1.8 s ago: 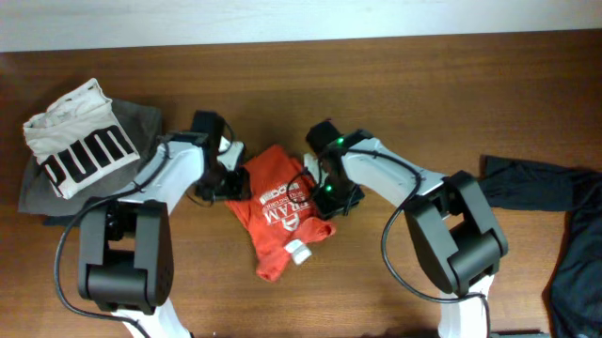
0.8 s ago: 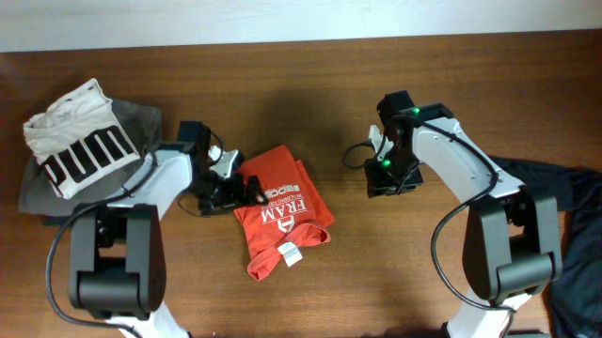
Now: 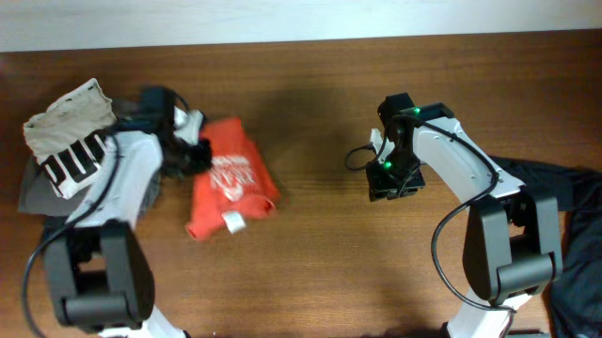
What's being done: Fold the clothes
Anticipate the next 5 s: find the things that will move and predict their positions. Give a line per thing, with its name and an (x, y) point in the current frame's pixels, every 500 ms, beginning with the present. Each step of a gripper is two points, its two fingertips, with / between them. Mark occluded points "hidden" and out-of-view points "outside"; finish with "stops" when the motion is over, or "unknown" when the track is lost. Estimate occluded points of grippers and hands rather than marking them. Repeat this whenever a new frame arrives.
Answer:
red printed T-shirt: (231, 177) (169, 156) (106, 135) (89, 138) (85, 145) (86, 147) (88, 151) (84, 150) stops
robot's left gripper: (207, 167)/(210, 166) (118, 129)/(123, 128) (62, 121)/(66, 120) (35, 138)/(57, 129) (42, 149)/(80, 122) (78, 138)/(118, 117) (133, 161)/(167, 141) (136, 190)/(174, 170) (124, 185)/(165, 166) (100, 182)/(146, 167) (124, 222)/(165, 202)

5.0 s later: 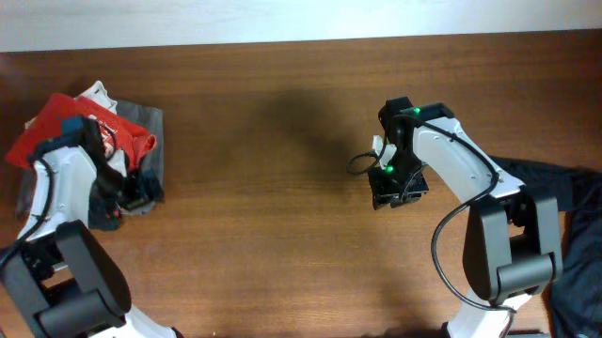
robot's left gripper: (124, 222)/(165, 202) (140, 212)/(178, 191) (173, 158)/(217, 159) (177, 179)/(223, 182) (171, 196)/(225, 210) (169, 232)/(221, 244) stops
robot's right gripper: (376, 207)/(392, 206) (375, 207)/(391, 205) (368, 157)/(412, 151) (404, 143)/(456, 141) (441, 205)/(497, 206) (435, 244)/(488, 246) (438, 246)/(492, 249) (443, 225)/(499, 223) (428, 195)/(481, 192) (427, 203)/(477, 202) (431, 202)/(481, 203)

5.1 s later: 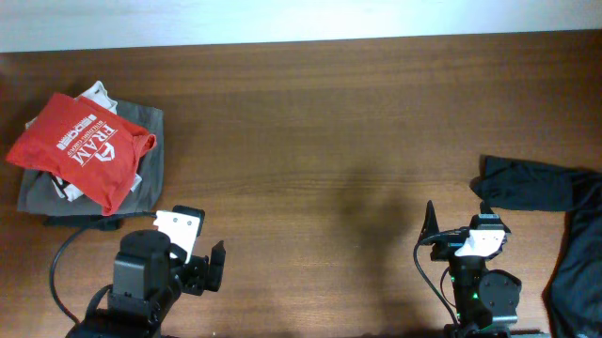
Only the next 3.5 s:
robot's left gripper: (169, 233)/(221, 245) (168, 233)/(221, 245) (173, 223)/(224, 232) (174, 213)/(225, 221) (166, 213)/(218, 220) stops

